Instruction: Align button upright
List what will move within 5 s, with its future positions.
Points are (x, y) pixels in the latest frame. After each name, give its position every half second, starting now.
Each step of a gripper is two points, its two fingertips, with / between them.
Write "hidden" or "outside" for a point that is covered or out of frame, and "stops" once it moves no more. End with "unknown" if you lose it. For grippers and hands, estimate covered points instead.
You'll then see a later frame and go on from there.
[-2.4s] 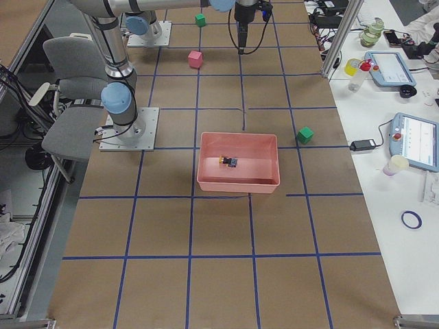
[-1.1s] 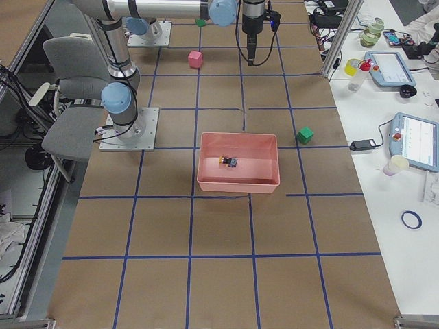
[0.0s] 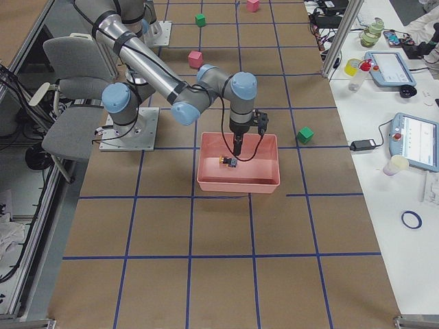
robot's right gripper: (238, 138)/(236, 155) (234, 143)/(232, 160) (234, 145)/(232, 162) (233, 146)/(230, 163) (232, 148)/(229, 165) (232, 149)/(230, 166) (231, 150)/(229, 167) (230, 150)/(227, 167) (229, 151)/(227, 167) (230, 152)/(228, 168) (229, 155)/(228, 168)

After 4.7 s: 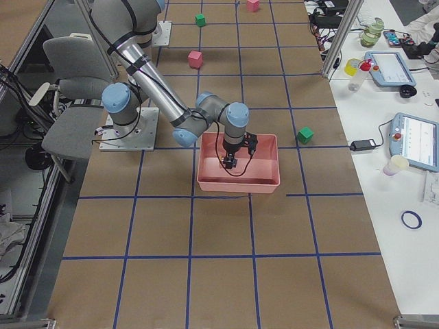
robot's right gripper: (230, 153)/(227, 169) (229, 158)/(228, 167) (229, 161)/(228, 166) (232, 162)/(232, 164) (239, 151)/(239, 151) (240, 152)/(240, 157) (236, 151)/(234, 168) (234, 152)/(232, 169) (232, 153)/(230, 170) (232, 154)/(231, 171) (230, 162)/(229, 170)

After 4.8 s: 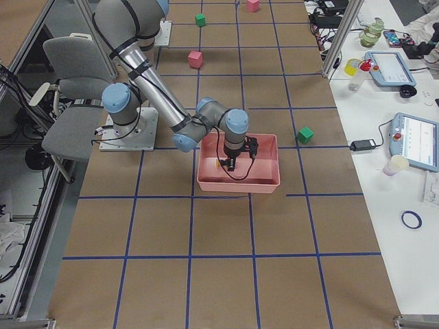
yellow-capped push button: (225, 162) (224, 163) (229, 148) (236, 123) (244, 98) (240, 77) (235, 66) (231, 66) (227, 66) (225, 68) (225, 69)
robot's left gripper: outside outside outside outside outside outside outside outside outside outside outside/(234, 7)
robot's right gripper: (230, 159)/(230, 171) (229, 163)/(229, 170) (234, 160)/(233, 167) (241, 136)/(241, 143) (248, 98)/(250, 105) (245, 68)/(246, 74) (238, 62)/(239, 67) (233, 63)/(233, 68) (230, 65)/(230, 70) (229, 67)/(229, 72) (230, 61)/(230, 72)

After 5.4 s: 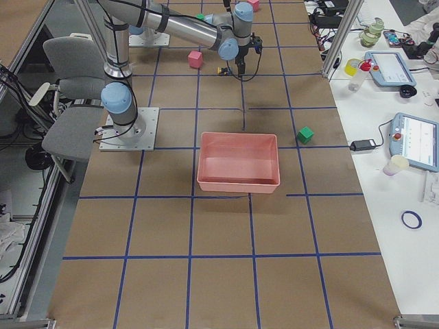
yellow-capped push button: (224, 71) (224, 71) (224, 71) (224, 71) (224, 71) (224, 71) (224, 71) (225, 67) (225, 63) stops
robot's left gripper: (230, 4)/(231, 14) (227, 22)/(228, 31) (224, 39)/(226, 49) (225, 51)/(226, 60) (222, 60)/(222, 69) (222, 65)/(222, 74) (223, 68)/(223, 75) (225, 69)/(225, 73) (228, 64)/(228, 69) (224, 57)/(225, 61) (222, 59)/(226, 62)
robot's right gripper: (237, 64)/(239, 77) (239, 67)/(243, 79) (241, 46)/(244, 58) (242, 38)/(245, 51) (242, 35)/(245, 48) (243, 33)/(245, 47) (240, 32)/(242, 45) stops

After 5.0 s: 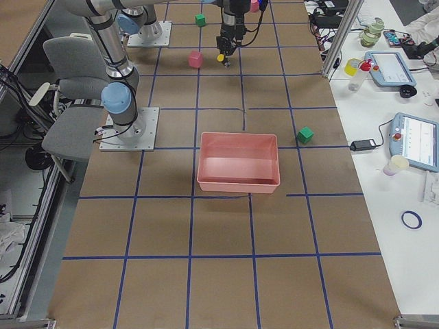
yellow-capped push button: (224, 61) (228, 61) (234, 62) (240, 63) (241, 67) stops
robot's left gripper: (222, 59)/(226, 62) (227, 59)/(231, 61) (237, 59)/(241, 60) (238, 62)/(244, 63) (239, 66)/(244, 67) (239, 66)/(246, 68) (241, 54)/(255, 57) (239, 32)/(251, 35) (235, 9)/(238, 15) outside/(228, 3) outside

